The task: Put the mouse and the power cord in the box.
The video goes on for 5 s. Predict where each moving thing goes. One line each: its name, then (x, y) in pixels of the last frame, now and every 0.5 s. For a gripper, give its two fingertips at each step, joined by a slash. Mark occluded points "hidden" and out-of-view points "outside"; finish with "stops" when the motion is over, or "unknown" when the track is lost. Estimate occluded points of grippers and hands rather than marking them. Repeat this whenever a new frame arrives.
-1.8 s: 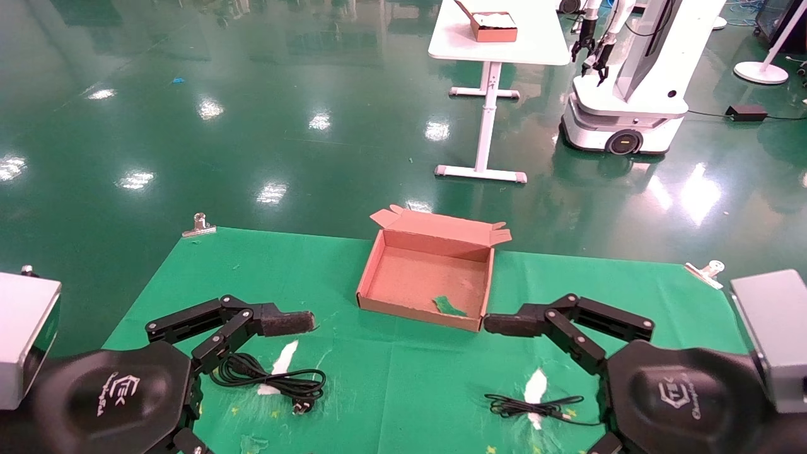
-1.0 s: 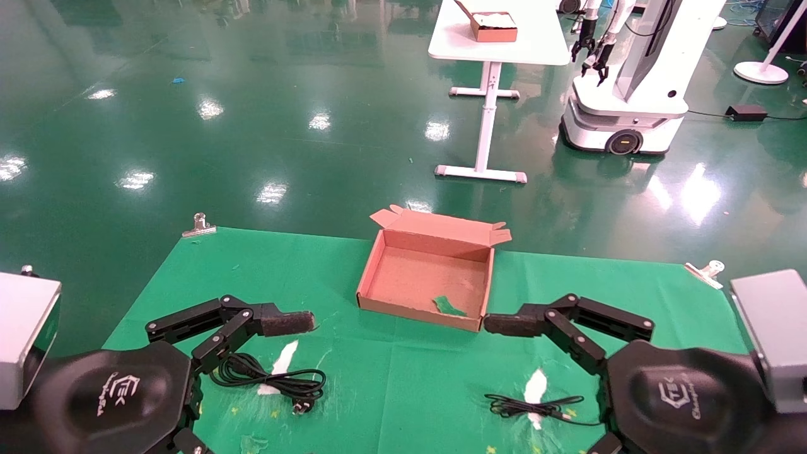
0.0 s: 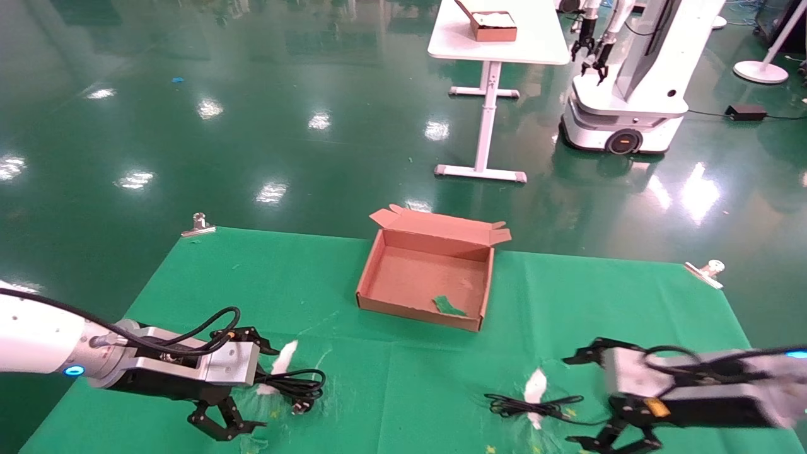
black bundled power cord: (267, 381) (267, 381) (267, 381) (268, 381) (270, 378) (279, 356) (307, 258) (334, 160) (351, 123) (377, 188) (415, 247)
black wired mouse: (588, 407) (588, 407) (588, 407) (587, 407) (585, 406) (572, 394) (526, 345) (479, 297) (451, 272) (452, 279) (455, 280)
robot's left gripper: (270, 416)/(282, 361) (257, 402)/(270, 353) (256, 395)/(269, 347) (260, 391)/(270, 351) (265, 382)/(271, 361) (267, 374)/(268, 367) (283, 286)/(281, 281) (329, 143)/(326, 138) (346, 139)/(344, 134) (372, 195)/(370, 190) (419, 252)/(417, 248)
robot's right gripper: (560, 420)/(560, 362) (552, 419)/(545, 366) (551, 417)/(543, 366) (547, 412)/(541, 370) (542, 401)/(539, 380) (541, 387)/(540, 382) (568, 280)/(569, 276) (485, 200)/(486, 197) (454, 239)/(455, 236) (475, 231)/(477, 225) (547, 195)/(553, 171)

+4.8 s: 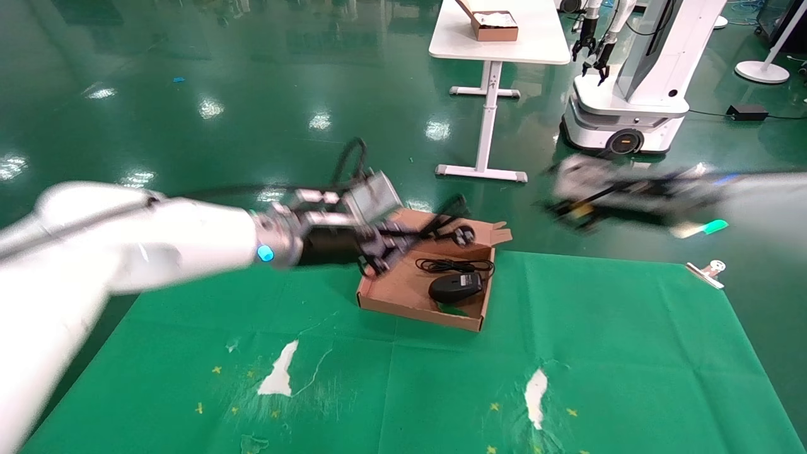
black bundled power cord: (416, 237) (413, 261) (411, 280) stops
robot's left gripper: (406, 236)/(404, 231) (425, 255)/(422, 251) (425, 259)/(419, 251) (422, 274)/(405, 252) (399, 292)/(375, 252) (358, 339)/(339, 273) (306, 448)/(304, 336) outside/(300, 346) outside/(302, 341) stops
robot's right gripper: (525, 204)/(529, 189) (552, 201)/(561, 164) (546, 209)/(559, 161) (523, 215)/(545, 164) (507, 233)/(533, 179) (495, 290)/(518, 223) (492, 424)/(499, 318) (493, 449)/(498, 334) (492, 435)/(499, 326) stops

